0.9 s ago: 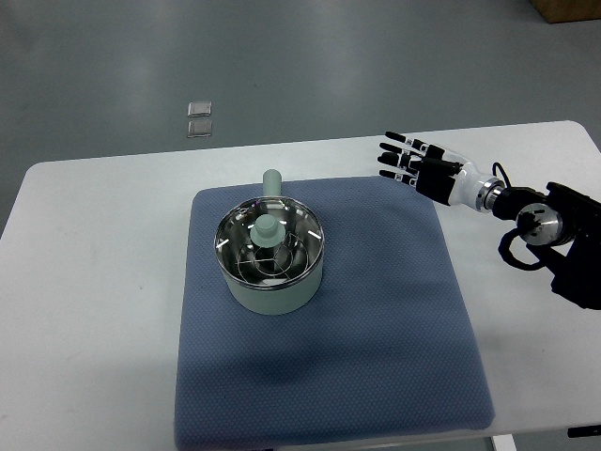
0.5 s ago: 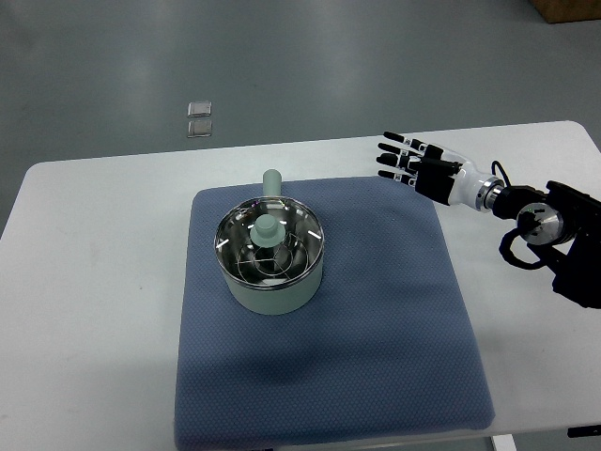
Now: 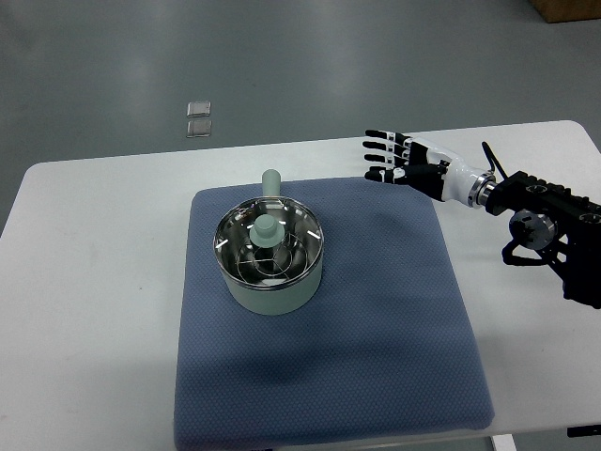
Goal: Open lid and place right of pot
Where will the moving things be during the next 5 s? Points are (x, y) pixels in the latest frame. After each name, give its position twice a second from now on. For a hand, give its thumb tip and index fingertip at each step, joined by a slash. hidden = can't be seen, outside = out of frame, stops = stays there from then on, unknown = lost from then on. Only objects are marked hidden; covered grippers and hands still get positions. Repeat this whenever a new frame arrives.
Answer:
black and white robot hand: (393, 177)/(365, 176) (354, 192)/(308, 166) (314, 207)/(250, 156) (276, 243)/(196, 224) (300, 224)/(224, 203) (304, 229)/(233, 208) (295, 228)/(239, 214) (285, 226)/(246, 221) (280, 231)/(246, 226) (276, 234)/(245, 229) (274, 226)/(246, 223)

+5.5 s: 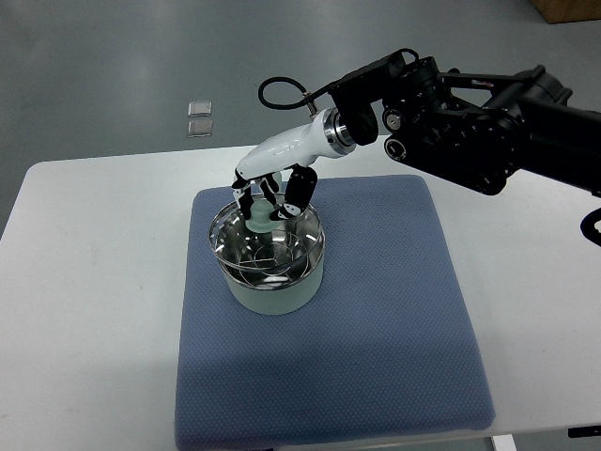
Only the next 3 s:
glass lid with green knob: (266, 232) (306, 194) (360, 190) (386, 215) (386, 239) (384, 244) (383, 248)
black and white robot hand: (272, 217)/(247, 217) (315, 178)/(290, 175) (372, 175)/(347, 171) (399, 199)/(373, 192) (403, 212)/(374, 202) (406, 167)/(380, 165) (409, 131)/(385, 135)

